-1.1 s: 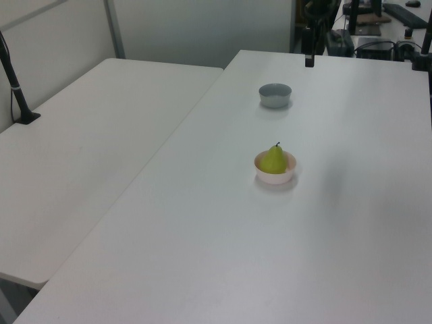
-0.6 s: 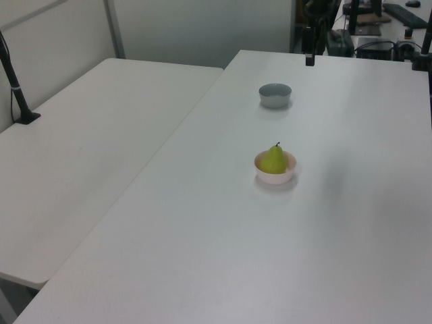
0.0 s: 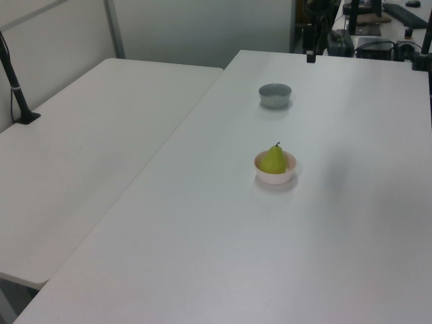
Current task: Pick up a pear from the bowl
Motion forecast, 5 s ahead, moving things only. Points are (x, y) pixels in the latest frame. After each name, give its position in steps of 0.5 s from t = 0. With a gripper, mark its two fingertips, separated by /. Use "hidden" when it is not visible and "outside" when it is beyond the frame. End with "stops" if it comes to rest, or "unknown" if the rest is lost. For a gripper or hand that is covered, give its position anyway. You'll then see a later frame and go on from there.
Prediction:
green pear: (273, 162) (273, 162) (273, 162) (273, 162) (273, 162) (273, 162) (273, 162) (273, 162) (274, 149) (277, 126) (285, 104)
gripper: (322, 49)/(311, 62) (315, 54)/(306, 68) (299, 77)/(294, 92) (288, 111)/(283, 128) (282, 140)/(279, 159) (280, 151)/(277, 170) (278, 154)/(275, 172) (277, 155)/(275, 171) (276, 148)/(273, 164) (283, 111)/(281, 127) (288, 99)/(284, 114)

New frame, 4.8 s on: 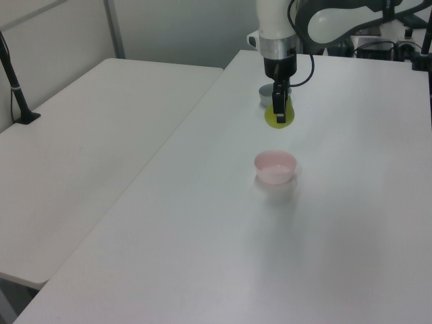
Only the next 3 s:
green pear: (279, 113) (290, 95) (288, 109) (287, 120) (288, 127) stops
gripper: (285, 106)/(281, 122) (295, 88)/(291, 102) (292, 100)/(288, 114) (293, 117)/(288, 131) (293, 119)/(289, 134) (293, 89)/(287, 106) (302, 63)/(294, 80)

